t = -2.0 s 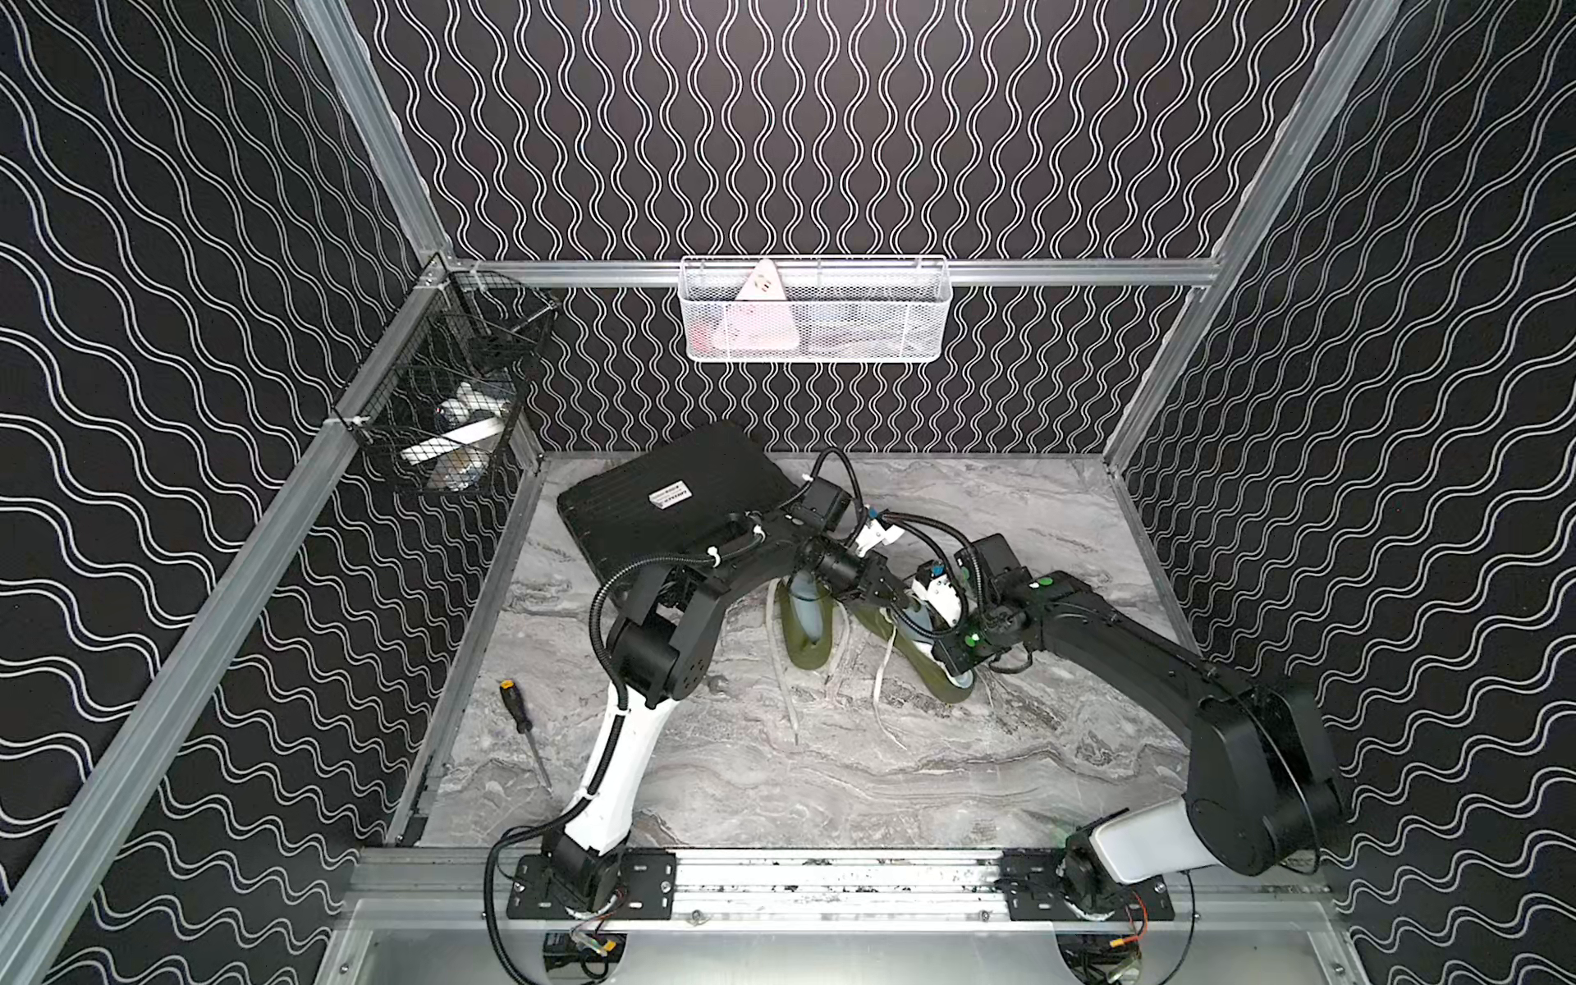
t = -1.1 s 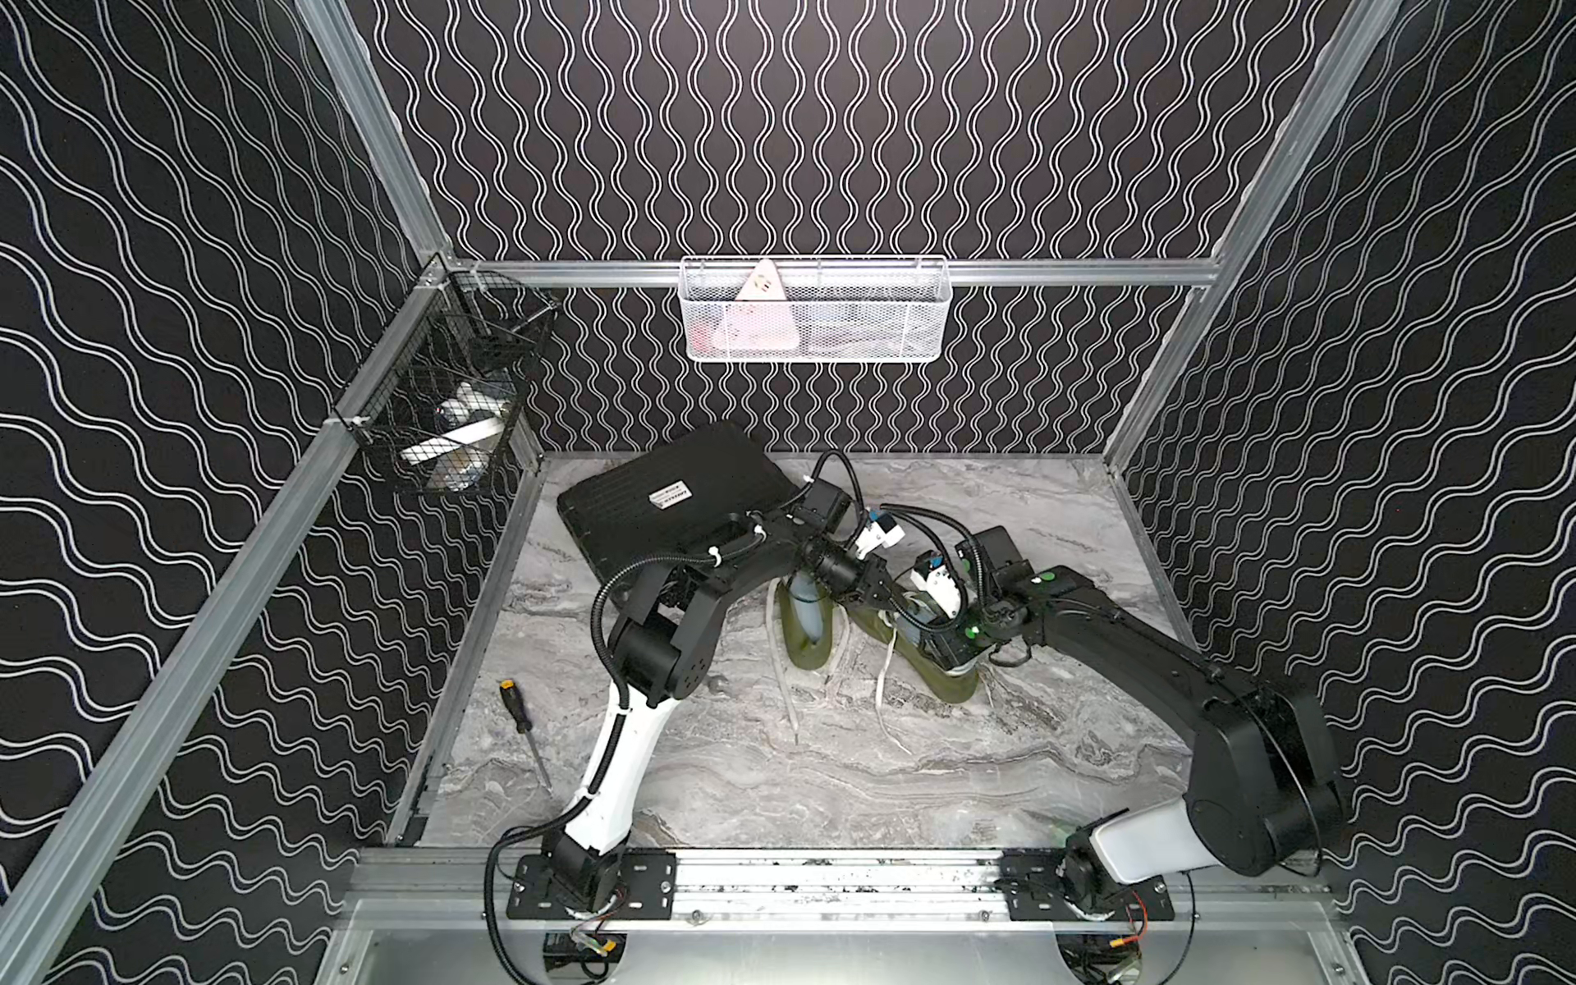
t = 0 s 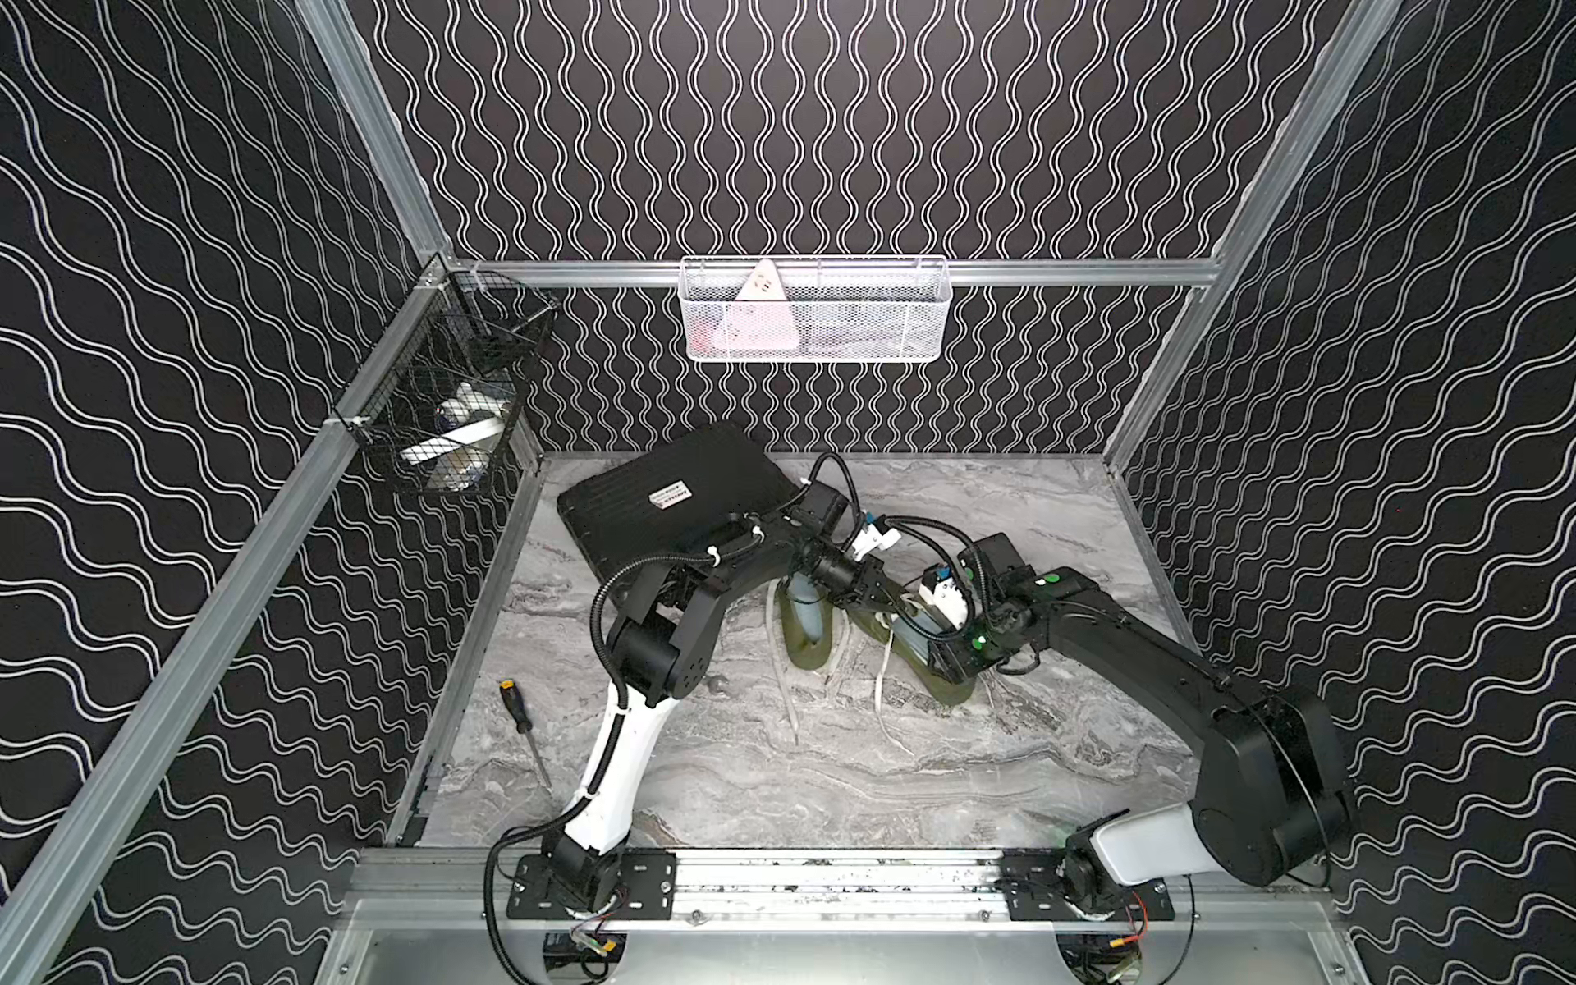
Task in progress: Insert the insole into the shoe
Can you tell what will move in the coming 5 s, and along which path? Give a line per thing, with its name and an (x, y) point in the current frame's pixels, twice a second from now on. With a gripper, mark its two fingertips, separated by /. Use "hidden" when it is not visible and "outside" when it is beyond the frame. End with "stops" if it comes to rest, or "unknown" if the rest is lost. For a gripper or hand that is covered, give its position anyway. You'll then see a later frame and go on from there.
robot's right gripper: (931, 670)/(963, 651) (927, 682)/(962, 659) (940, 673)/(956, 662) (946, 668)/(947, 667) (940, 663)/(941, 662) (939, 659)/(940, 658) (933, 662)/(957, 641) (941, 644)/(981, 621) (987, 596)/(1027, 609) (983, 633)/(1006, 650) (978, 645)/(994, 660)

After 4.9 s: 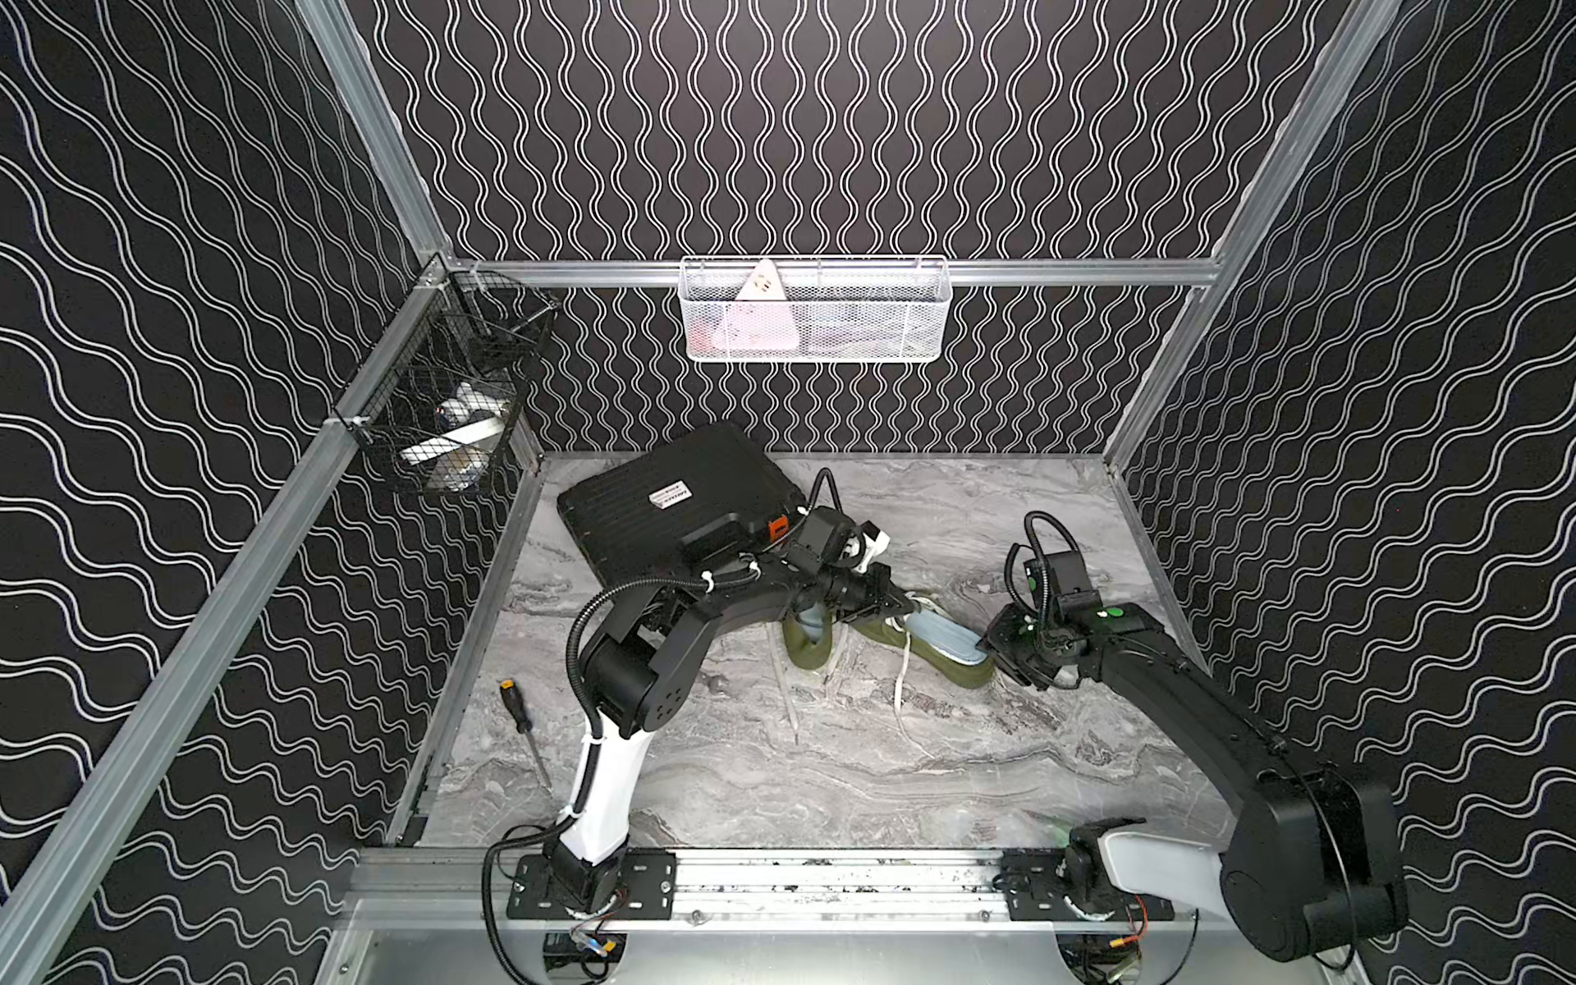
robot's right gripper: (979, 645)/(995, 660) (970, 646)/(979, 656) (969, 647)/(970, 648) (962, 665)/(963, 666) (959, 653)/(982, 661) (964, 650)/(995, 661) (967, 667)/(975, 670) (965, 664)/(974, 668) (952, 657)/(972, 665) (950, 642)/(981, 653) (951, 632)/(985, 645)

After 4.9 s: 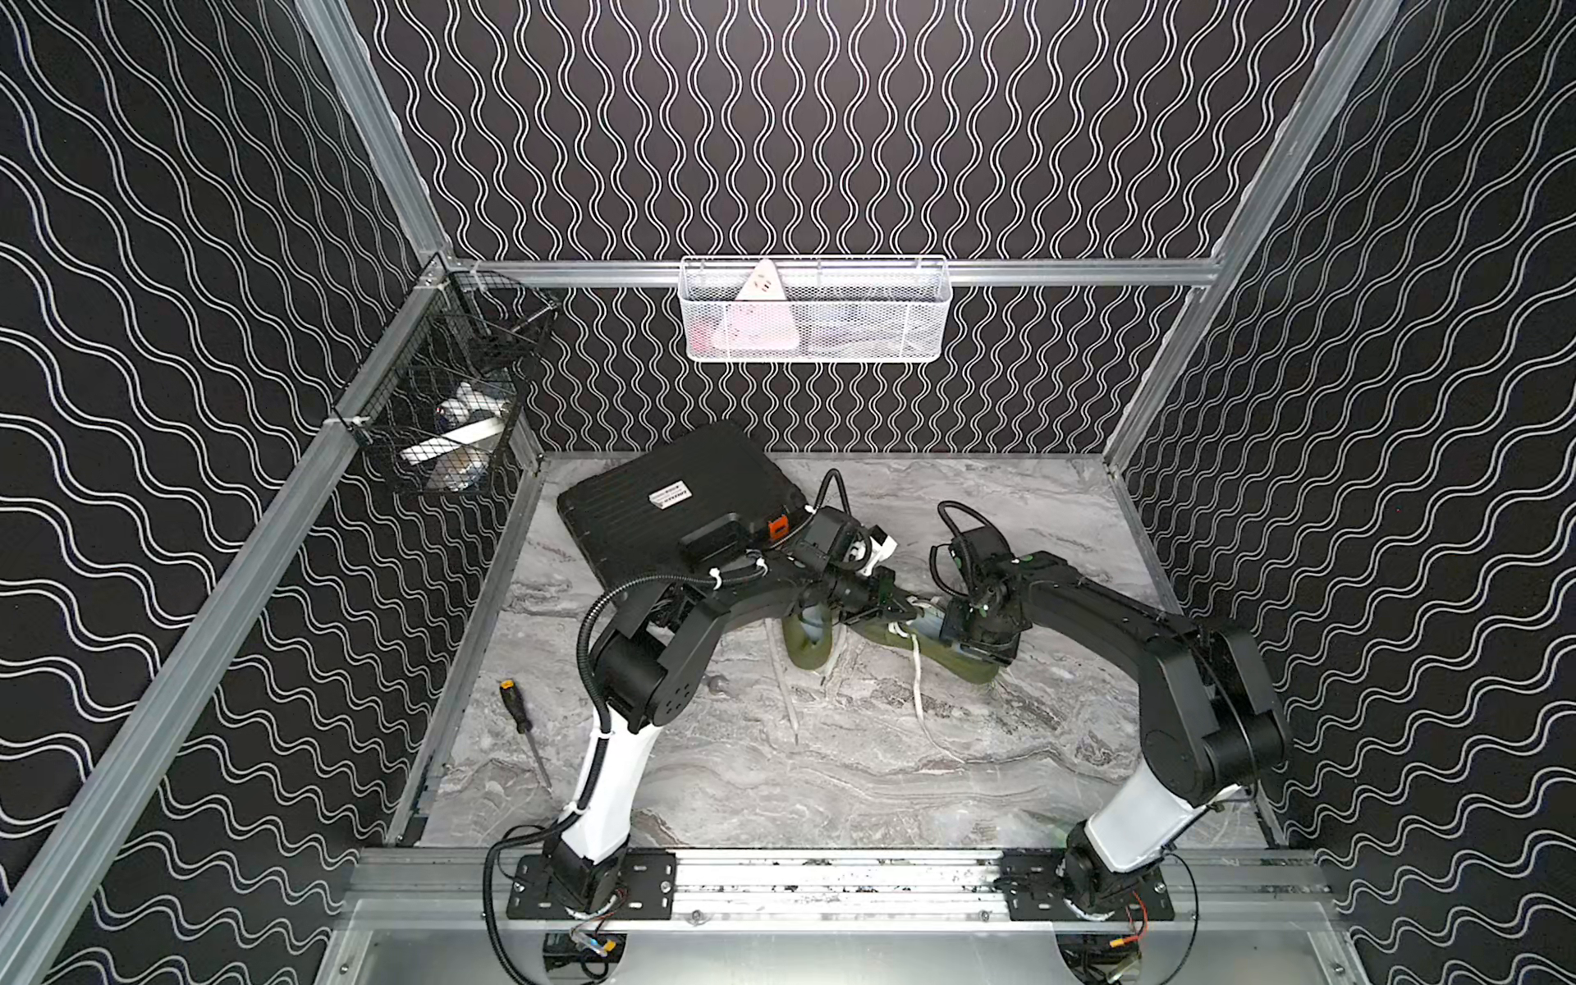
olive green shoe with white laces: (923, 633) (921, 630) (921, 630) (919, 630) (918, 630) (918, 630) (916, 630) (912, 630) (913, 618) (879, 599) (867, 600)
light blue insole: (931, 628) (931, 625) (931, 625) (929, 625) (930, 629) (931, 630) (928, 630) (924, 630) (918, 623) (882, 606) (869, 611)
robot's left gripper: (914, 615)/(915, 614) (913, 615)/(913, 615) (912, 615)/(913, 615) (911, 613)/(913, 613) (915, 622)/(921, 623) (918, 624)/(930, 625) (882, 594)/(896, 595) (793, 577)/(808, 575) (770, 580)/(785, 578) (757, 584)/(774, 581) (755, 586)/(772, 583)
robot's right gripper: (949, 642)/(984, 655) (948, 640)/(984, 655) (949, 635)/(979, 647) (949, 651)/(979, 663) (961, 628)/(996, 641) (962, 628)/(1005, 631) (947, 631)/(987, 627) (934, 617)/(949, 614) (946, 615)/(948, 616) (907, 604)/(908, 605) (889, 611)/(901, 615)

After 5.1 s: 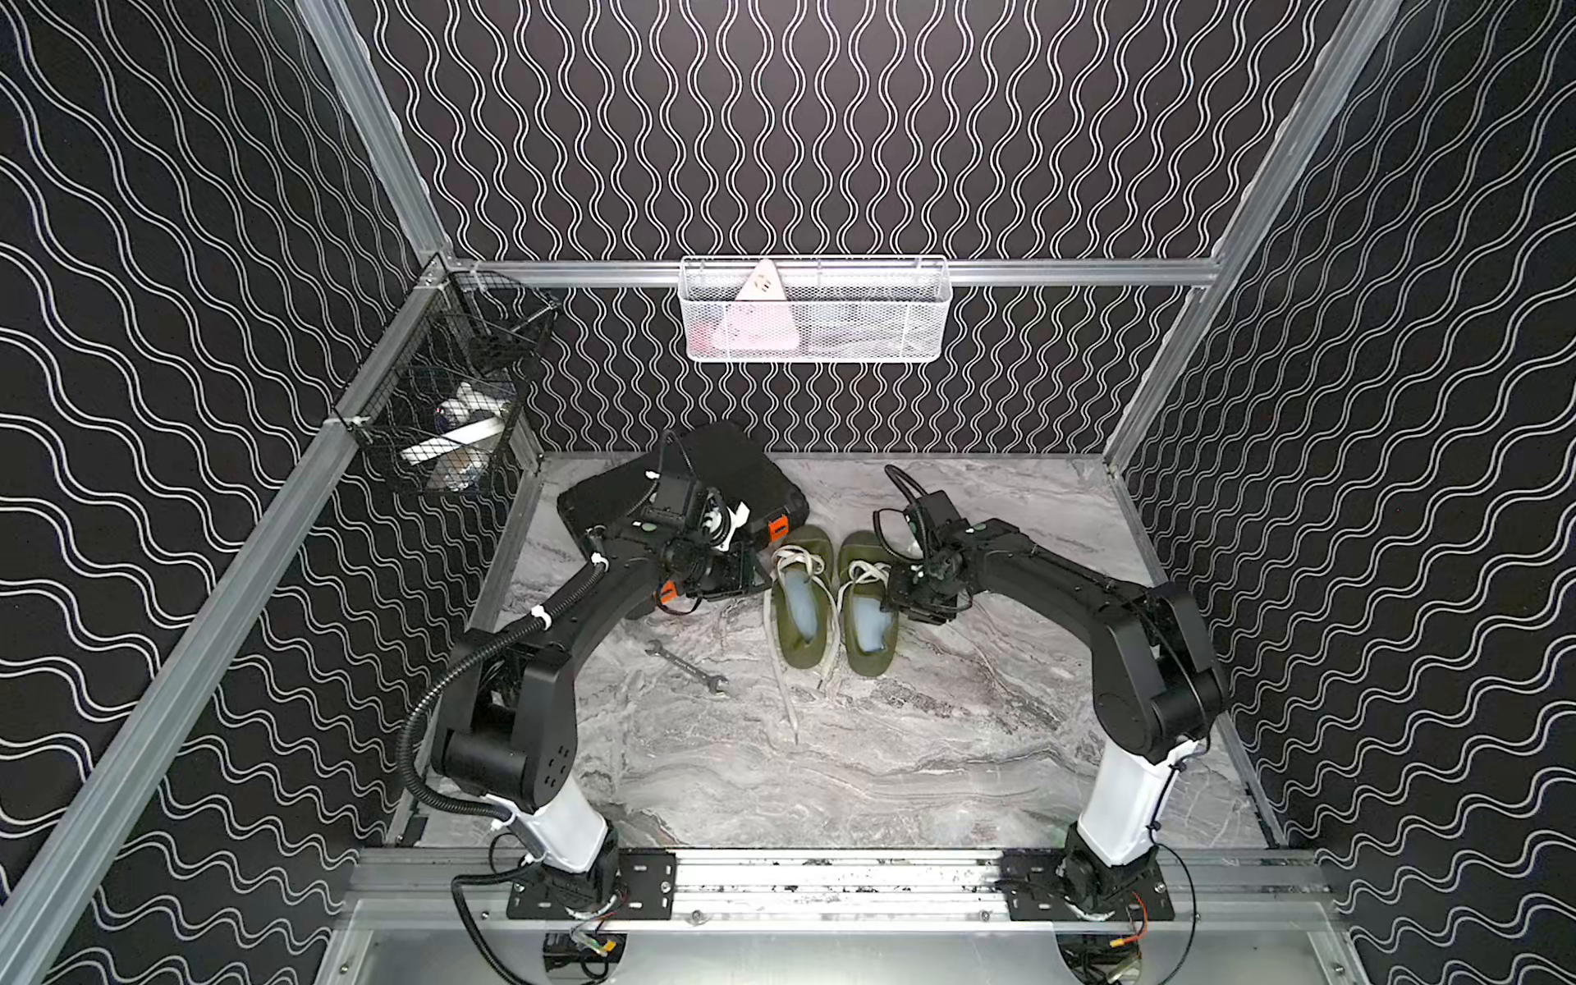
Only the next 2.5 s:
robot's left gripper: (755, 586)/(771, 584) (716, 583)/(766, 579) (617, 600)/(682, 605) (634, 560)/(695, 565) (639, 617)/(696, 627) (630, 588)/(689, 592)
robot's right gripper: (881, 607)/(907, 615) (915, 583)/(973, 595) (1040, 589)/(1107, 610) (1041, 598)/(1099, 621) (1028, 587)/(1084, 606) (1028, 586)/(1083, 604)

